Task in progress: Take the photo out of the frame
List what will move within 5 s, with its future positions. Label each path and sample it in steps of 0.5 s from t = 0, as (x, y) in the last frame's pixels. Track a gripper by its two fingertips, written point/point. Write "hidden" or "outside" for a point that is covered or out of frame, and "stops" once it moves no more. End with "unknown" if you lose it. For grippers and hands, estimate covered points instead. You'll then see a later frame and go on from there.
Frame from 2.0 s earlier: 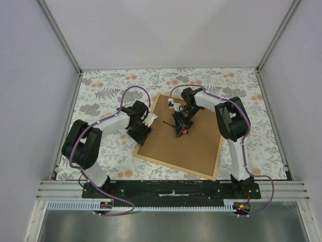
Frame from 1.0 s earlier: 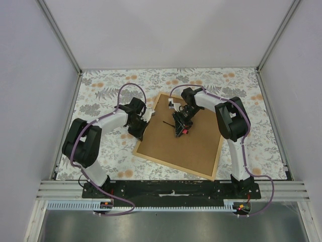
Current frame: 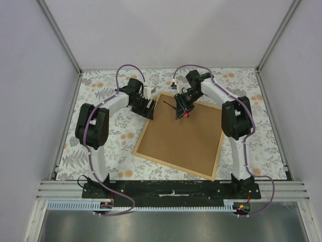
wooden picture frame: (182, 135) (182, 135) (178, 146) stops
brown backing board: (182, 135) (182, 135) (178, 146) stops
red-handled screwdriver: (178, 109) (179, 113) (185, 112) (187, 115) (188, 118) (189, 120) (189, 119) (188, 114) (187, 114) (186, 114) (179, 117)
robot's left gripper: (143, 114)/(153, 119) (152, 115)/(152, 115) (139, 126)/(148, 129) (162, 89)/(169, 101) (171, 110)/(176, 121) (175, 124)/(175, 124) (176, 124)/(176, 124) (175, 122)/(175, 122) (175, 121)/(175, 121) (175, 121)/(175, 121) (149, 102)/(158, 107)
robot's right gripper: (176, 119)/(178, 118) (177, 121)/(179, 121) (182, 122)/(184, 121) (179, 131)/(180, 130) (180, 132)/(181, 131) (184, 127)/(184, 125) (183, 119)/(183, 118) (184, 118)/(183, 117) (184, 117)/(183, 117) (184, 116)/(183, 116) (181, 119)/(182, 119)

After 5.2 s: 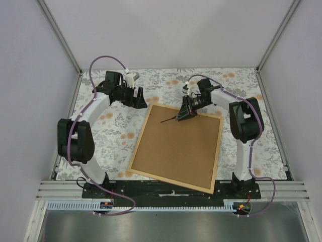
red-handled screwdriver: (176, 117) (170, 112) (166, 112) (164, 112) (163, 111) (162, 109) (160, 106) (154, 105) (165, 114) (173, 121) (173, 121)
robot's left gripper: (137, 103)/(147, 106) (138, 113)/(146, 115) (143, 116)/(146, 116) (145, 117)/(146, 117) (145, 116)/(146, 116) (145, 116)/(146, 116) (145, 116)/(145, 116) (145, 117)/(145, 117) (145, 113)/(153, 114) (145, 112)/(153, 114) (146, 112)/(150, 113)
robot's right gripper: (176, 119)/(178, 120) (169, 114)/(171, 115) (165, 114)/(167, 115) (164, 112)/(166, 113) (163, 112)/(165, 113) (162, 113)/(164, 113) (159, 107)/(161, 108) (149, 102)/(152, 102) (168, 115)/(170, 115) (171, 118)/(173, 118) (170, 118)/(172, 118)

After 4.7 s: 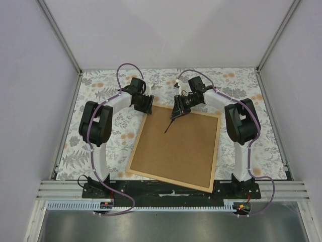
red-handled screwdriver: (173, 121) (173, 121) (173, 121) (173, 121) (172, 122) (173, 123) (214, 101) (233, 116) (238, 122) (237, 118) (237, 117)
robot's left gripper: (145, 112)/(151, 113) (145, 113)/(151, 114) (146, 113)/(150, 115) (146, 113)/(149, 114) (145, 115)/(146, 115) (142, 115)/(145, 115) (135, 106)/(144, 109) (127, 113)/(138, 118) (125, 116)/(136, 123) (125, 119)/(136, 126) (127, 123)/(139, 131)
robot's right gripper: (170, 118)/(172, 118) (170, 118)/(172, 118) (170, 118)/(172, 118) (170, 118)/(172, 118) (170, 120)/(172, 120) (171, 120)/(173, 120) (210, 99)/(213, 97) (233, 116)/(237, 114) (232, 118)/(235, 117) (230, 115)/(237, 113) (230, 110)/(239, 107)

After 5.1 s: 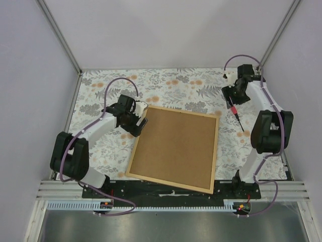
wooden picture frame: (175, 148) (175, 148) (175, 148) (173, 147) (167, 144) (166, 143) (166, 142) (166, 139) (166, 127) (167, 116) (170, 109)
brown backing board: (175, 148) (175, 148) (175, 148) (173, 147) (167, 144) (166, 143) (166, 142) (166, 139) (166, 127) (167, 115) (170, 109)
robot's left gripper: (127, 125)/(139, 133) (133, 120)/(144, 127) (140, 127)/(143, 128) (137, 124)/(137, 124) (133, 121)/(133, 121) (134, 119)/(134, 119) (134, 118)/(134, 118) (133, 116)/(133, 116) (128, 111)/(137, 113) (128, 101)/(140, 105) (120, 95)/(132, 108)
robot's right gripper: (228, 108)/(238, 104) (206, 124)/(214, 115) (190, 145)/(193, 131) (169, 166)/(167, 152) (153, 176)/(150, 161) (152, 184)/(149, 169) (155, 178)/(153, 164) (150, 172)/(150, 172) (154, 158)/(154, 157) (163, 139)/(163, 139) (167, 129)/(167, 129)

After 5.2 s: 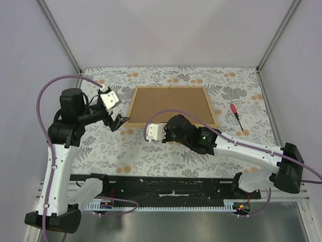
wooden picture frame: (172, 107) (171, 101) (172, 102) (173, 103) (175, 101) (176, 100) (176, 100) (172, 90) (183, 67) (184, 83) (166, 109)
brown backing board: (172, 106) (171, 101) (172, 102) (173, 102) (175, 100) (176, 100) (176, 100) hidden hidden hidden hidden
sunset photo with white mat: hidden hidden hidden hidden hidden hidden hidden (169, 87) (182, 68) (182, 84) (165, 109)
robot's left gripper: (120, 98)/(130, 116) (126, 107)/(131, 127) (138, 104)/(141, 123) (145, 110)/(146, 116) (147, 109)/(148, 113) (147, 108)/(148, 112) (144, 100)/(147, 117) (104, 67)/(122, 80) (90, 69)/(112, 78) (104, 81)/(122, 90) (117, 99)/(131, 108)
robot's right gripper: (168, 124)/(168, 124) (165, 112)/(165, 112) (164, 116)/(164, 116) (167, 115)/(167, 115) (174, 121)/(178, 103) (184, 121)/(186, 105) (185, 110)/(185, 107) (182, 99)/(183, 96) (200, 64)/(203, 63) (201, 85)/(203, 86) (194, 108)/(196, 109)

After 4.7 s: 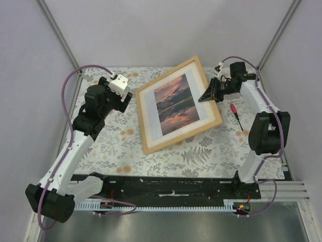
wooden picture frame: (178, 105) (156, 111) (144, 114) (157, 111) (169, 110) (170, 113) (168, 115) (163, 113) (137, 121) (125, 120) (122, 122)
sunset photo with white mat: (177, 105) (156, 111) (145, 114) (158, 112) (170, 111) (171, 114) stops
robot's left gripper: (110, 87)/(127, 97) (112, 105)/(126, 112) (99, 109)/(113, 114) (110, 108)/(123, 113) (131, 109)/(141, 114) (137, 110)/(137, 110) (137, 110)/(139, 110) (123, 114)/(130, 116) (106, 110)/(116, 114) (96, 110)/(106, 114) (95, 98)/(104, 102)
robot's right gripper: (200, 100)/(201, 101) (181, 112)/(183, 113) (170, 114)/(172, 115) (184, 116)/(187, 117) (195, 115)/(199, 117) (203, 119)/(214, 120) (205, 117)/(207, 117) (195, 107)/(197, 107) (169, 109)/(171, 109) (161, 109)/(162, 109) (152, 115)/(160, 114)

